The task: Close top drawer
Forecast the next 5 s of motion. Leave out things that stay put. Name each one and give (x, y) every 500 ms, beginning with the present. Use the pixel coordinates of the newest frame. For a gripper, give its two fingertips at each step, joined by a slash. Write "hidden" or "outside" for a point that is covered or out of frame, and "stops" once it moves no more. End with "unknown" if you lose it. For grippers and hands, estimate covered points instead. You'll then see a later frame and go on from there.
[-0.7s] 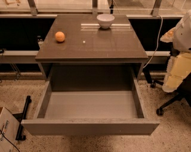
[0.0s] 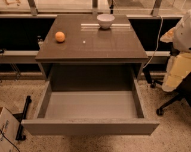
gray top drawer: (91, 99) (91, 99) (91, 99) (91, 99) (91, 99) (91, 99) (91, 99) (91, 98) (91, 95) (91, 93) (91, 93)
robot gripper with yellow fingers: (161, 39)/(165, 89) (153, 61)/(157, 94) (146, 82)/(148, 98) (140, 105)/(142, 110) (139, 123)/(140, 127) (138, 133)/(139, 136) (134, 131)/(135, 134) (130, 129)/(131, 132) (127, 126)/(128, 129) (125, 122)/(126, 126) (122, 119)/(123, 122)

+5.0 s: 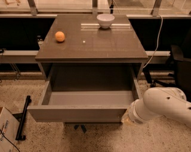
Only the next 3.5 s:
gray top drawer: (91, 93) (91, 90) (91, 86) (91, 85) (91, 83) (91, 82) (91, 79) (91, 77)
robot gripper with yellow fingers: (122, 119)/(123, 122) (121, 114)/(121, 117) (120, 108)/(120, 111) (118, 101)/(118, 104) (118, 97)/(118, 99) (118, 92)/(118, 95) (120, 85)/(117, 98) (123, 79)/(116, 102)

